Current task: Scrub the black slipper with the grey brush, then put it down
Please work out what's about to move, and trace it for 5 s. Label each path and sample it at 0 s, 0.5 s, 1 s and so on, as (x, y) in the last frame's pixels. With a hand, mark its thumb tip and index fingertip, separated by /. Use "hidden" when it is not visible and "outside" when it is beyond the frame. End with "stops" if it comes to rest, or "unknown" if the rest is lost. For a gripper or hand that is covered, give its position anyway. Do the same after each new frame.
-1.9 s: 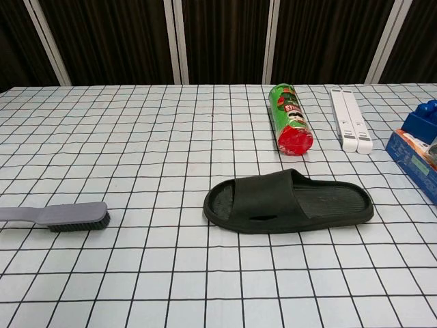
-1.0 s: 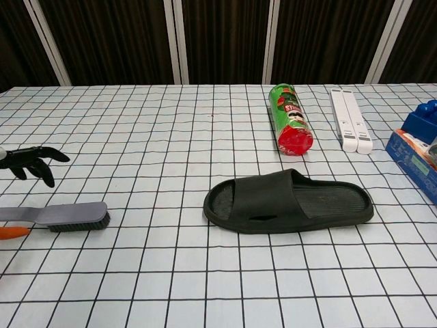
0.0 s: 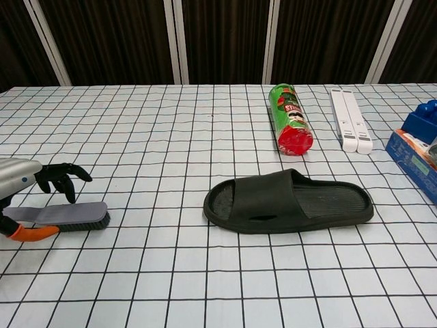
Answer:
grey brush: (46, 217) (45, 219) (45, 219) (46, 218) (48, 217) (48, 194) (84, 160) (127, 148) (173, 147) (194, 156) (224, 165)
left robot hand: (59, 230)/(92, 180) (61, 232)/(92, 187) (62, 228)/(92, 189) (65, 225)/(90, 195) (68, 224)/(85, 202) (68, 201)/(77, 186) (105, 166)/(113, 154) (149, 152)/(156, 142) (195, 151)/(201, 141) (217, 161)/(223, 150) (247, 170)/(253, 160)
right robot hand: outside outside outside outside outside outside (436, 212)/(393, 158) (364, 227)/(299, 184) (302, 229)/(245, 197) (307, 236)/(256, 213) (306, 243)/(255, 216)

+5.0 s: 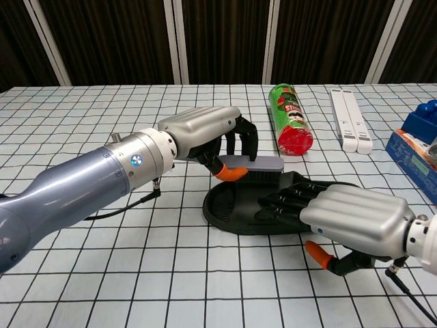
grey brush: (224, 165) (226, 169) (201, 171) (208, 169) (243, 156) (229, 173) (200, 174) (195, 160) (172, 155) (95, 183) (48, 213)
black slipper: (287, 205) (286, 206) (284, 207) (282, 208) (282, 209) (280, 212) (278, 214) stops
left robot hand: (247, 170)/(253, 160) (249, 174)/(254, 164) (224, 174)/(230, 165) (231, 169)/(236, 163) (262, 153)/(264, 146) (251, 170)/(252, 165) (223, 174)/(224, 168) (217, 160)/(219, 154) (193, 155)/(196, 149) (111, 189)/(118, 182) (55, 225)/(79, 203)
right robot hand: (306, 243)/(255, 216) (306, 239)/(254, 213) (304, 241)/(251, 214) (302, 242)/(249, 215) (305, 243)/(251, 215) (305, 248)/(249, 219) (302, 250)/(246, 220) (301, 246)/(245, 211) (331, 206)/(277, 162) (398, 157)/(349, 105) (424, 168)/(378, 114)

